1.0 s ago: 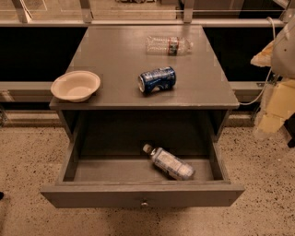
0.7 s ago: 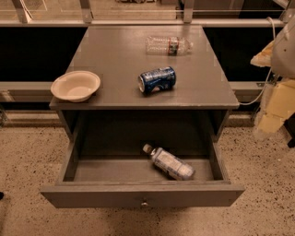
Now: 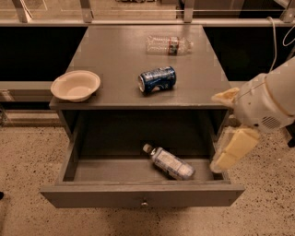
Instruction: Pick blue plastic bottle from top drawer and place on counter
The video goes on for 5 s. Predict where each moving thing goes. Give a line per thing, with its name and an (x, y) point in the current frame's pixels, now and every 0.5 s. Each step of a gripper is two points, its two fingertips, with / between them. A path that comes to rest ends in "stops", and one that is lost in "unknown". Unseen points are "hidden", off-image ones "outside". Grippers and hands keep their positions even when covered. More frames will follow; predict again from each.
blue-labelled plastic bottle with white cap: (171, 163) (171, 163) (171, 163) (171, 163) (171, 163) (171, 163) (171, 163) (172, 161) (177, 157) (186, 140) (204, 119)
white robot gripper with yellow fingers: (212, 98)/(213, 170) (205, 104)/(204, 172) (199, 110)/(194, 174) (192, 117)/(183, 176) (183, 123)/(171, 177) (178, 127)/(164, 173) (171, 137)/(159, 175) (172, 146)/(162, 171) (172, 144)/(166, 161) (181, 126)/(176, 146) (199, 104)/(194, 126)

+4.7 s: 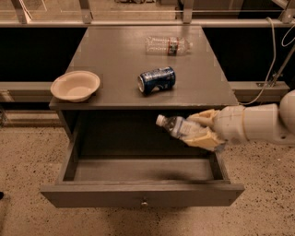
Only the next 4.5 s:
blue-labelled plastic bottle with white cap: (192, 133) (209, 112) (215, 91) (214, 76) (211, 71) (207, 77) (202, 82) (199, 85) (197, 86) (196, 86)
white robot gripper with yellow fingers: (187, 118)/(182, 139) (205, 97)/(200, 119) (211, 75)/(206, 94) (209, 60)/(204, 74) (203, 59)/(197, 65) (198, 62)/(192, 67) (193, 67)/(188, 71) (190, 69)/(184, 73) (189, 67)/(182, 71) (188, 66)/(180, 69)

